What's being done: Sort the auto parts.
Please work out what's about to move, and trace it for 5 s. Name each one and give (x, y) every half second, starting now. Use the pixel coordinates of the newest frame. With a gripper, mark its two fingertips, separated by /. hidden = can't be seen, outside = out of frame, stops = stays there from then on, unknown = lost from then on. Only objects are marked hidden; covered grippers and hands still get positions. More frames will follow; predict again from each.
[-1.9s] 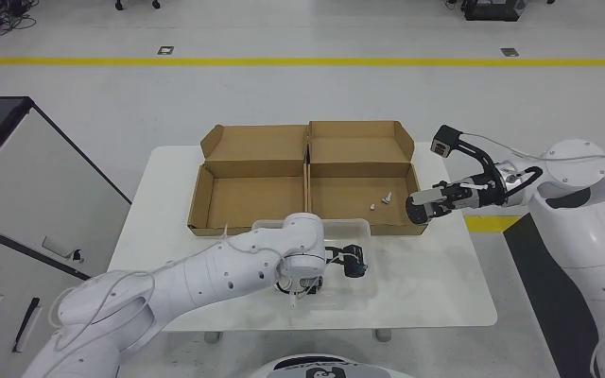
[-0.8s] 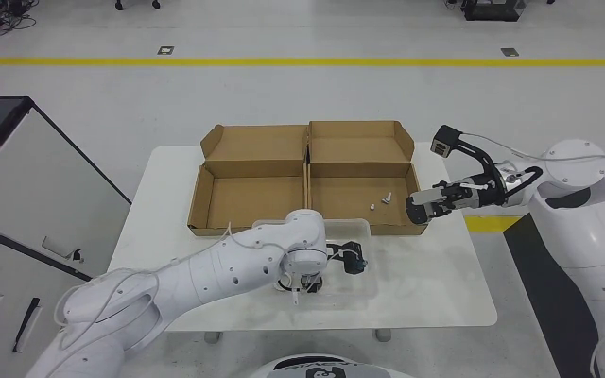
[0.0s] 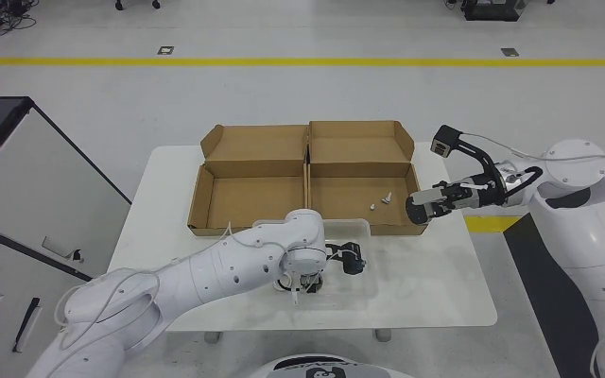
metal flange hub: (313, 283) (315, 281) (319, 275) (323, 262) (325, 247) (327, 232) (323, 224) (304, 207) (278, 189) (255, 178) (235, 172)
robot's left gripper: (311, 268)/(312, 293) (314, 276)/(314, 280) (316, 274)/(316, 278) (320, 259)/(321, 263) (326, 241)/(327, 245) (332, 222)/(331, 227) (329, 220)/(327, 226) (298, 201)/(292, 208) (242, 170)/(233, 177) (299, 192)/(295, 199) (220, 170)/(210, 179)

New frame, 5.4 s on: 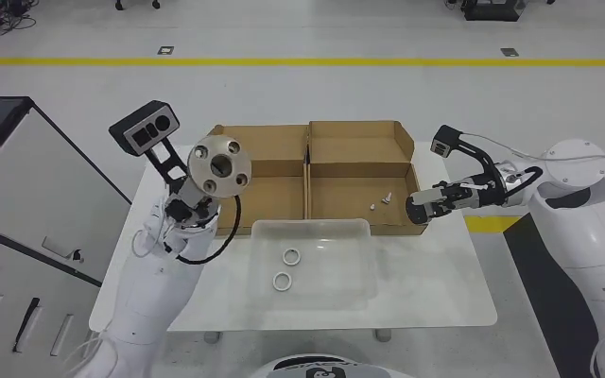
metal flange hub: (219, 166) (280, 187) (200, 196) (191, 191) (246, 148) (302, 106) (305, 143) (300, 161) (293, 172) (288, 182) (282, 193)
robot's left gripper: (223, 160)/(214, 168) (281, 181)/(276, 188) (209, 186)/(197, 196) (199, 181)/(186, 191) (261, 126)/(255, 131) (301, 103)/(301, 104) (302, 149)/(304, 151) (296, 151)/(298, 154) (289, 171)/(291, 174) (281, 178)/(282, 182) (279, 189)/(280, 193)

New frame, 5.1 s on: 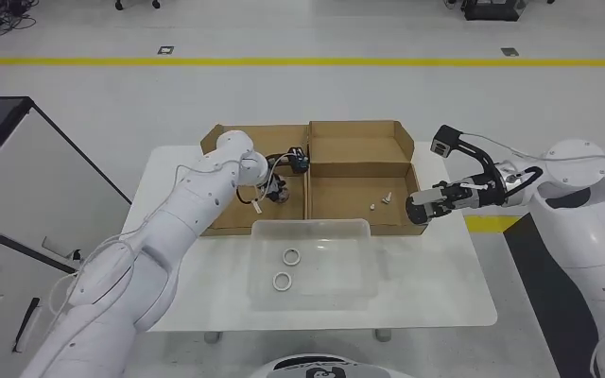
robot's left gripper: (279, 191)/(280, 194) (278, 197)/(279, 200) (270, 164)/(286, 201) (274, 136)/(291, 179) (284, 163)/(300, 215) (287, 194)/(295, 252) (288, 199)/(295, 258) (285, 213)/(288, 272) (299, 232)/(296, 281) (294, 242)/(293, 273) (292, 244)/(292, 265)

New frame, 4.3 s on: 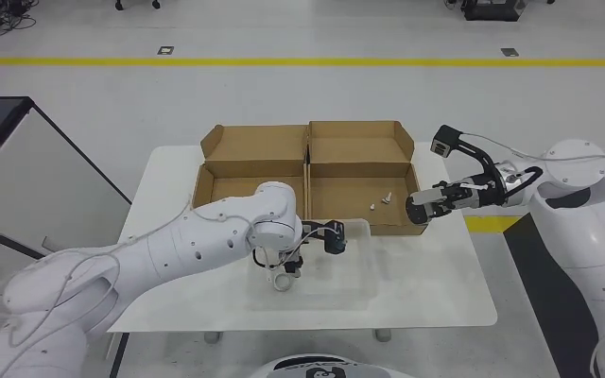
white plastic ring: hidden hidden hidden (291, 256) (294, 263) (295, 266) (296, 266) (302, 257) (311, 246) (318, 219) (320, 200)
robot's left gripper: (297, 238)/(296, 280) (291, 242)/(291, 265) (291, 246)/(292, 263) (293, 247)/(293, 262) (294, 243)/(295, 273) (294, 248)/(294, 271) (294, 254)/(294, 266) (301, 251)/(301, 251) (305, 243)/(305, 244) (312, 215)/(312, 216) (322, 188)/(322, 189)

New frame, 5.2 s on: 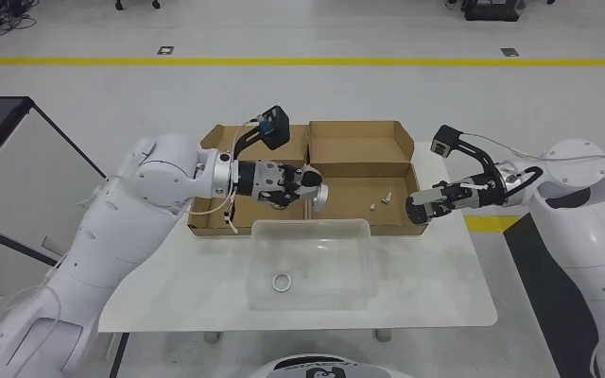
white plastic ring: (320, 198) (298, 143) (222, 125) (244, 130) (231, 129) (226, 129) (254, 134) (206, 112) (199, 100) (257, 114) (256, 139)
robot's left gripper: (322, 189)/(322, 189) (305, 134)/(305, 134) (244, 115)/(243, 116) (244, 112)/(243, 113) (272, 130)/(271, 131) (198, 100)/(197, 101) (278, 128)/(277, 128) (225, 101)/(224, 101) (219, 89)/(218, 90) (264, 110)/(264, 110) (261, 140)/(262, 140)

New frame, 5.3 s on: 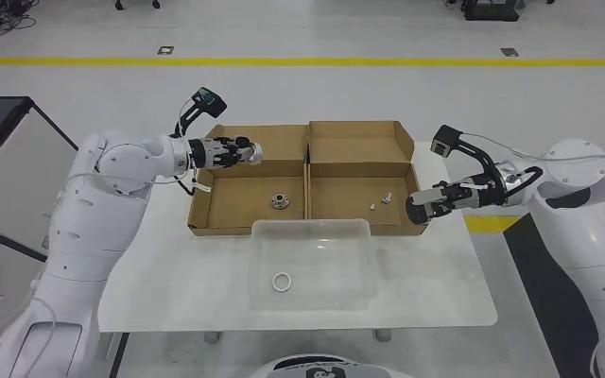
white plastic ring: (255, 153) (259, 158) (262, 179) (259, 191) (257, 194) (258, 195) (258, 195) hidden hidden hidden hidden
robot's left gripper: (251, 150)/(251, 150) (257, 154)/(257, 154) (259, 177)/(260, 178) (256, 188)/(256, 188) (255, 190)/(255, 191) (240, 161)/(263, 193) (248, 126)/(268, 167) (265, 151)/(283, 203) (270, 166)/(288, 219) (283, 199)/(298, 257) (296, 230)/(298, 292)

